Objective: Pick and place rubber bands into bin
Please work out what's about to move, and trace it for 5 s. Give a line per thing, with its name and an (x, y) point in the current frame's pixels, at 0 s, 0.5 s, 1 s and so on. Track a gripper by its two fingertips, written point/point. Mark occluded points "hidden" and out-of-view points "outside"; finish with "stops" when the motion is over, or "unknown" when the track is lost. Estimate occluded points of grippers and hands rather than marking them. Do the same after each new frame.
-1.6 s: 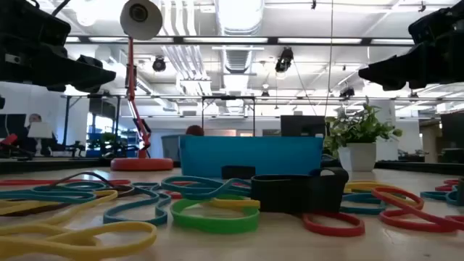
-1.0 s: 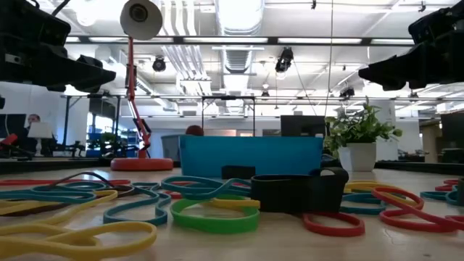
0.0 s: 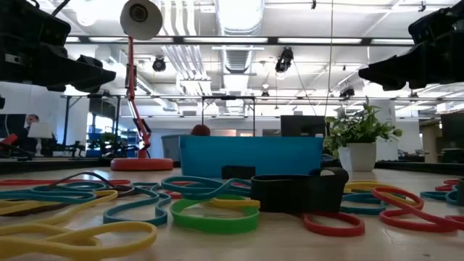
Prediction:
robot's left gripper: (116, 89)/(103, 87) (116, 89)/(103, 87) (123, 60)/(113, 55) outside outside outside (148, 20)/outside (153, 47)/(146, 26) (148, 49)/(138, 26) stops
robot's right gripper: (366, 70)/(356, 75) (365, 38)/(356, 55) (359, 32)/(355, 52) (362, 30)/(355, 52) (366, 26)/(357, 49) (363, 23)/(354, 46) outside (345, 74)/(350, 86) (334, 123)/(354, 129) (317, 160)/(337, 163) (317, 172)/(337, 173)

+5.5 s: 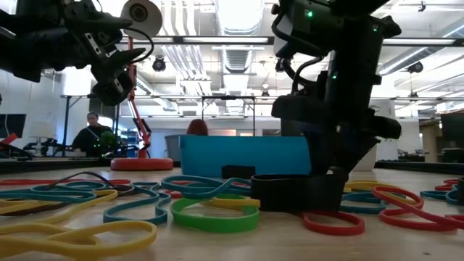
small black rubber band: (329, 176) (315, 145) (285, 67) (285, 120) hidden hidden hidden hidden hidden hidden hidden
thin red rubber band: (62, 183) (62, 183) (62, 183) (62, 183) (62, 183) (62, 183) (62, 183) (62, 183) (62, 183) (69, 183) (92, 181)
robot's left gripper: (145, 50)/(135, 28) (145, 51)/(135, 28) (149, 56)/(142, 35) (154, 57)/(148, 37) (158, 72)/(154, 53) (118, 117)/(111, 96) (58, 156)/(46, 144) (6, 169)/outside (18, 181)/(5, 179) (46, 199)/(36, 197) (83, 204)/(78, 208)
robot's right gripper: (319, 182)/(335, 182) (314, 153)/(314, 153) (280, 78)/(280, 78) (283, 126)/(283, 126) (278, 125)/(287, 125) (276, 88)/(282, 92) (315, 46)/(317, 58) (332, 47)/(333, 63) (329, 46)/(331, 62) stops

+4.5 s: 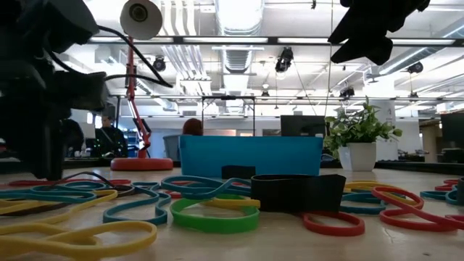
thin red rubber band: (69, 183) (92, 181) (106, 180) (109, 180) (114, 179) (113, 178) (136, 102) (178, 98) (209, 123) (216, 141) hidden
robot's left gripper: (46, 199)/(36, 197) (83, 204)/(78, 208) (86, 202)/(85, 204) (94, 202)/(93, 204) (100, 207)/(100, 207) (117, 168)/(117, 168) (144, 87)/(144, 87) (177, 77)/(177, 77) (214, 110)/(214, 110) (228, 121)/(231, 117) (201, 116)/(197, 109)

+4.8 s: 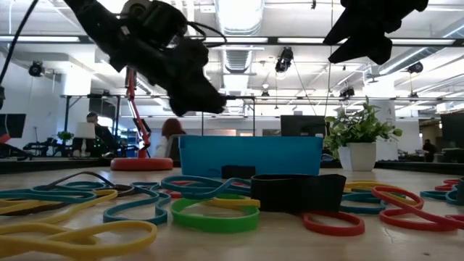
small black rubber band: (239, 173) (239, 173) (239, 173) (239, 173) (239, 173) (239, 173) (235, 147) (232, 121) (228, 109) (225, 140) hidden
robot's left gripper: (220, 111)/(221, 104) (192, 139)/(189, 136) (206, 141)/(207, 140) (217, 126)/(214, 122) (240, 152)/(239, 152) (230, 165)/(228, 167) (226, 169)/(225, 170) (230, 141)/(230, 141) (227, 125)/(227, 125) (223, 133)/(226, 133) (221, 98)/(224, 93)
robot's right gripper: (324, 47)/(328, 62) (324, 50)/(327, 63) (324, 49)/(327, 63) (323, 49)/(327, 63) (324, 49)/(328, 63) (325, 49)/(329, 64) (325, 50)/(329, 64) (325, 50)/(329, 64) (324, 51)/(328, 64) (326, 50)/(330, 64) (442, 51)/(423, 75)

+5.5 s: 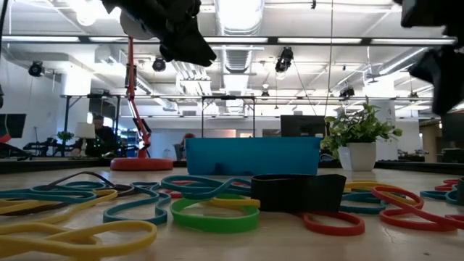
large black rubber band: (462, 191) (462, 191) (462, 191) (462, 191) (462, 191) (462, 191) (458, 166) (427, 129) (394, 109) (420, 142) (424, 171)
thin blue rubber band: (444, 196) (444, 196) (444, 196) (444, 196) (444, 196) (444, 196) (440, 184) (416, 150) (394, 129) (419, 174) (425, 184)
robot's left gripper: (209, 65)/(213, 59) (206, 72)/(210, 67) stops
robot's right gripper: outside/(440, 117) outside outside outside outside outside outside (404, 83)/(404, 83) (400, 95)/(400, 95) (401, 115)/(401, 115) (442, 156)/(439, 156)

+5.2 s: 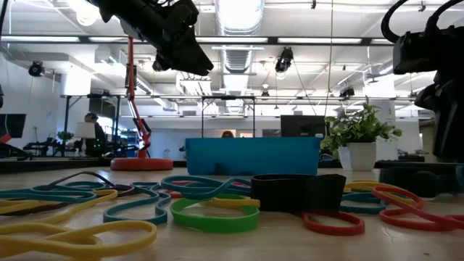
large black rubber band: (423, 182) (422, 183) (422, 183) (421, 183) (413, 145) (320, 57) (280, 106) (281, 128) hidden hidden hidden
robot's left gripper: (206, 74)/(210, 69) (206, 74)/(210, 69) (206, 75)/(210, 69) (206, 75)/(210, 69) (206, 75)/(210, 69) (208, 73)/(212, 67) (210, 69)/(214, 61) (203, 82)/(207, 74) (202, 84)/(204, 76) (168, 109)/(160, 97) (106, 122)/(86, 105)
robot's right gripper: (447, 159)/(441, 159) (437, 157)/(430, 157) (418, 183)/(410, 180) (417, 182)/(417, 182) (376, 109)/(376, 109) (307, 31)/(307, 31) (280, 92)/(280, 92) (273, 109)/(274, 109) (266, 101)/(271, 105) (287, 66)/(283, 78) (358, 78)/(349, 88)

